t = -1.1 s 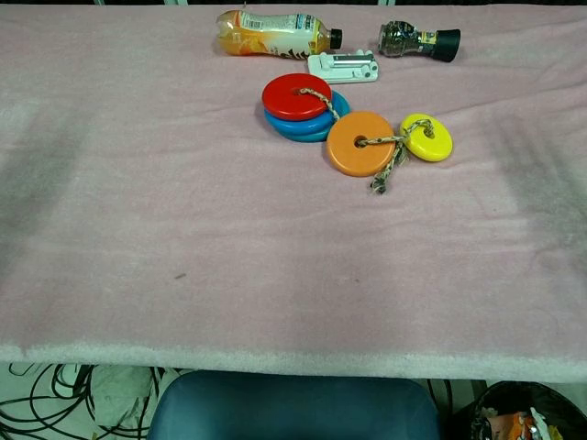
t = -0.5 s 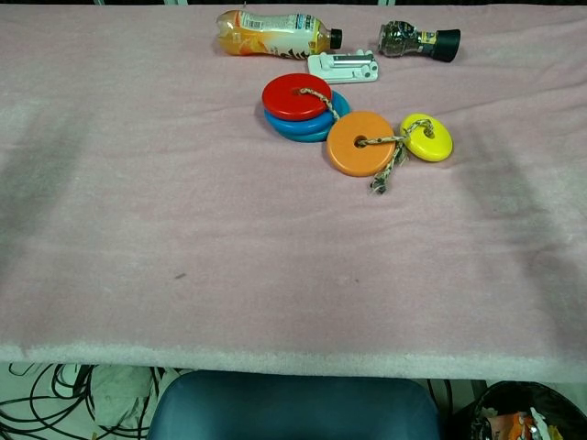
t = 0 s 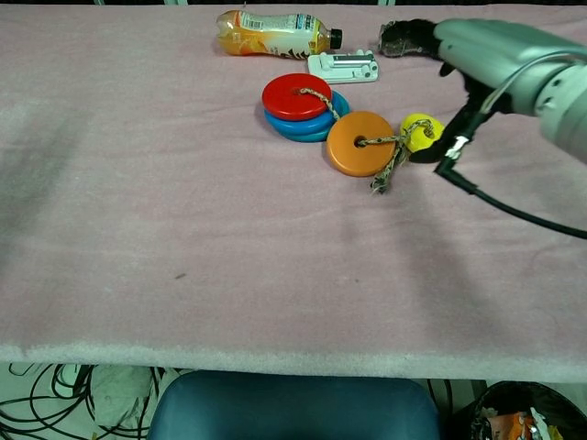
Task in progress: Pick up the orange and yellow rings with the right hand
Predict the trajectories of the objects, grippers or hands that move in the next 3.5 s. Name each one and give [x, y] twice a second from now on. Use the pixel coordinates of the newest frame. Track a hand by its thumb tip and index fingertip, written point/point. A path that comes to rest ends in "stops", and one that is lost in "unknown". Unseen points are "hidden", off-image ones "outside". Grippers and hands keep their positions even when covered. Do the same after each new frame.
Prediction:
colorful rings on a rope: [353, 127] [353, 127] [353, 127] [352, 126] [350, 121] [351, 103] [364, 89] [365, 48]
right robot hand: [411, 159]/[382, 38] [341, 179]/[319, 76] [342, 184]/[328, 87] [339, 170]/[328, 108] [336, 158]/[327, 106] [327, 94]/[316, 32] outside outside

